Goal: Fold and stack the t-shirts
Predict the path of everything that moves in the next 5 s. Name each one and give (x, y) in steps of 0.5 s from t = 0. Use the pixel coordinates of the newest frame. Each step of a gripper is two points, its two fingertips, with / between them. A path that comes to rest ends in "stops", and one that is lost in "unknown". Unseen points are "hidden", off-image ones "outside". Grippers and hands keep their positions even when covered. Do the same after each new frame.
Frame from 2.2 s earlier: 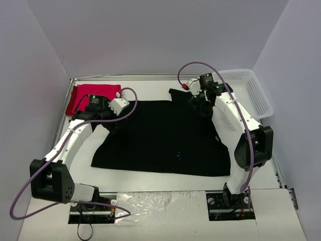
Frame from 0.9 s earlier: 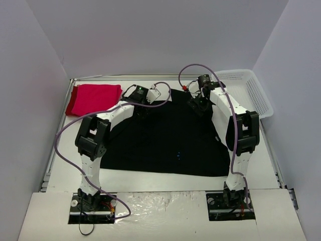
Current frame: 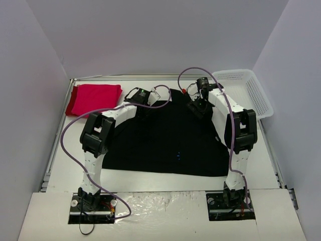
left gripper: (140, 120)/(149, 116) (141, 119)/(146, 117) (141, 118)/(144, 117) (141, 117)/(143, 116) (133, 112)/(135, 111) (124, 112)/(126, 111) (113, 109)/(115, 108) (111, 109)/(113, 108) (112, 111)/(114, 110) stops
right gripper: (188, 106)/(200, 118) (188, 107)/(200, 119) (188, 107)/(200, 119) (188, 107)/(200, 119) (186, 99)/(198, 111) (182, 92)/(192, 105) (179, 87)/(189, 100) (182, 90)/(191, 100) (187, 93)/(193, 101) (191, 97)/(195, 101) (193, 101)/(196, 102)

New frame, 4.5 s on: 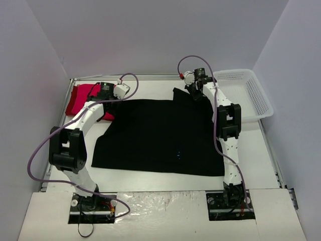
right gripper: (191, 97)/(196, 101) (193, 101)/(196, 102) (190, 110)/(193, 112) (187, 120)/(189, 121) (189, 109)/(193, 112) (187, 104)/(195, 114) (187, 106)/(197, 117) (188, 106)/(198, 117) (189, 105)/(199, 117) (191, 107)/(201, 118) (195, 111)/(203, 120)

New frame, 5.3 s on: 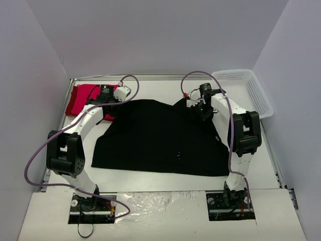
black t-shirt: (162, 138) (162, 138) (162, 138) (162, 138) (162, 137) (162, 138) (161, 141) (161, 144) (161, 146) stops
left gripper: (113, 116)/(115, 115) (113, 116)/(115, 115) (113, 116)/(115, 115) (112, 114)/(114, 113) (112, 112)/(114, 111) (111, 110)/(113, 109) (107, 114)/(109, 113) (104, 120)/(106, 119) (104, 136)/(106, 135) (104, 142)/(106, 141) (103, 150)/(106, 148)
right gripper: (198, 114)/(204, 120) (195, 112)/(203, 121) (192, 106)/(201, 118) (195, 104)/(203, 113) (201, 103)/(206, 108) (207, 103)/(209, 104) (209, 111)/(211, 112) (211, 118)/(213, 119) (214, 125)/(217, 126) (213, 130)/(217, 134) (205, 127)/(215, 139)

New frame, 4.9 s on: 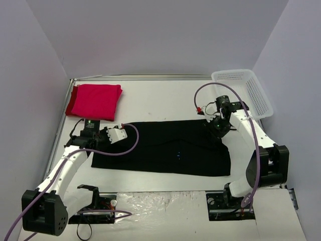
left gripper: (104, 151)/(106, 150) (101, 145)/(108, 139) (99, 143)/(107, 137) (98, 141)/(106, 136) stops
right gripper: (207, 128)/(217, 140) (198, 123)/(208, 136) (197, 123)/(206, 136) (195, 123)/(204, 137) (194, 122)/(203, 136) (194, 124)/(203, 138) (195, 127)/(203, 140) (195, 129)/(203, 143) (187, 121)/(197, 136) (180, 116)/(191, 131) (178, 119)/(189, 133)

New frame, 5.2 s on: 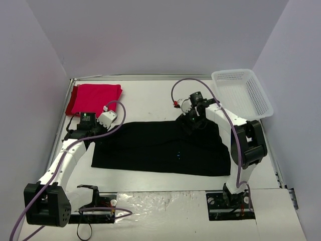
right gripper: (178, 120)/(189, 135) (178, 119)/(190, 132) (182, 117)/(192, 129) (187, 119)/(194, 128) (192, 126)/(196, 130) (192, 135)/(195, 137) (190, 144)/(194, 146) (175, 155)/(184, 162) (172, 148)/(187, 162) (188, 133)/(199, 144) (204, 138)/(209, 142)

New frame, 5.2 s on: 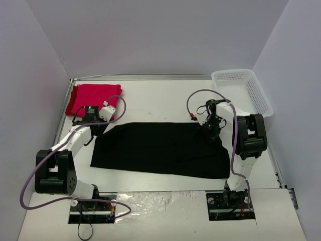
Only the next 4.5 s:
left gripper: (97, 137)/(102, 133) (99, 140)/(105, 136) (101, 145)/(106, 142) (103, 146)/(106, 143) (103, 143)/(105, 141) (102, 140)/(104, 138) (100, 139)/(102, 138) (98, 136)/(100, 135) (98, 132)/(100, 131) (97, 128)/(99, 127)

